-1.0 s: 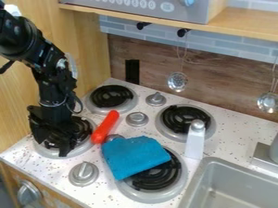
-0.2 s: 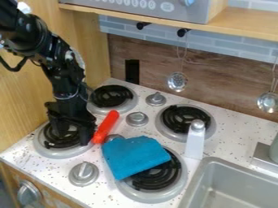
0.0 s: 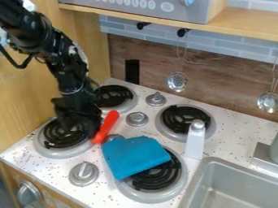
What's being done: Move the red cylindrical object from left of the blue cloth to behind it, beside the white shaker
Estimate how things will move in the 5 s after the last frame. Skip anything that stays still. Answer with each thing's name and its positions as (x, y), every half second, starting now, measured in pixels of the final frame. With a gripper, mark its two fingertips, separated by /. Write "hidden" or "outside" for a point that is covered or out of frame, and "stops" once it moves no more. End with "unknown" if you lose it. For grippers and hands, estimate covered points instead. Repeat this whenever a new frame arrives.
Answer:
red toy sausage: (105, 127) (105, 127) (105, 126) (107, 126) (104, 123) (100, 120) (96, 117) (98, 115) (126, 117) (153, 119) (166, 119)
black robot gripper: (67, 131)/(91, 138) (75, 124)/(99, 130) (80, 123)/(103, 128) (85, 125)/(109, 129) (87, 126)/(108, 129) (89, 125)/(105, 128) (86, 121)/(101, 125) (88, 118)/(104, 122) (116, 121)/(132, 125) (143, 124)/(160, 128) (155, 121)/(171, 128)

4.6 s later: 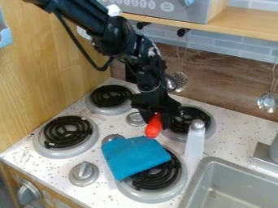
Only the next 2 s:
red toy sausage: (159, 119) (168, 119) (172, 122) (170, 130) (169, 132)
black robot gripper: (149, 124)/(165, 129) (157, 120)/(172, 128) (158, 119)/(172, 130) (149, 122)/(163, 136) (129, 102)/(144, 118)

